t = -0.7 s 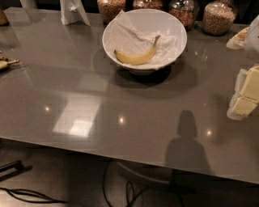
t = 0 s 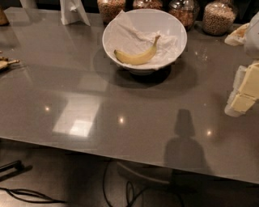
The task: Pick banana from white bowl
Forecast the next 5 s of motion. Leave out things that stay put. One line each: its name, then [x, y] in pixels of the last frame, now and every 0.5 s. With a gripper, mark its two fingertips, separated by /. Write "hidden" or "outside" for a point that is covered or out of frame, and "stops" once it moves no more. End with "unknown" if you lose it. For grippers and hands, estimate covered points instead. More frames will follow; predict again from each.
robot gripper: [231, 113]/[226, 42] [215, 97]/[209, 22] [200, 82]/[193, 11] [185, 67]/[179, 3] [180, 59]/[174, 0] [169, 47]/[162, 0] [155, 39]/[147, 0] [145, 36]/[137, 6] [143, 39]/[136, 22] [145, 47]/[138, 32] [148, 54]/[140, 38]

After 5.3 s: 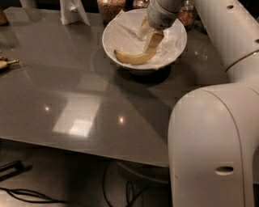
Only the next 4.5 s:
yellow banana: [138, 57] [138, 57] [138, 57] [138, 57] [138, 57] [138, 57] [138, 56] [139, 56] [141, 57] [144, 49]
robot gripper: [146, 54]/[139, 38] [145, 55]/[138, 39] [143, 60]/[138, 44] [145, 63]/[139, 49] [145, 64]/[140, 51] [144, 63]/[140, 52] [144, 62]/[142, 53] [146, 61]/[143, 54] [149, 60]/[146, 53] [153, 54]/[150, 46]

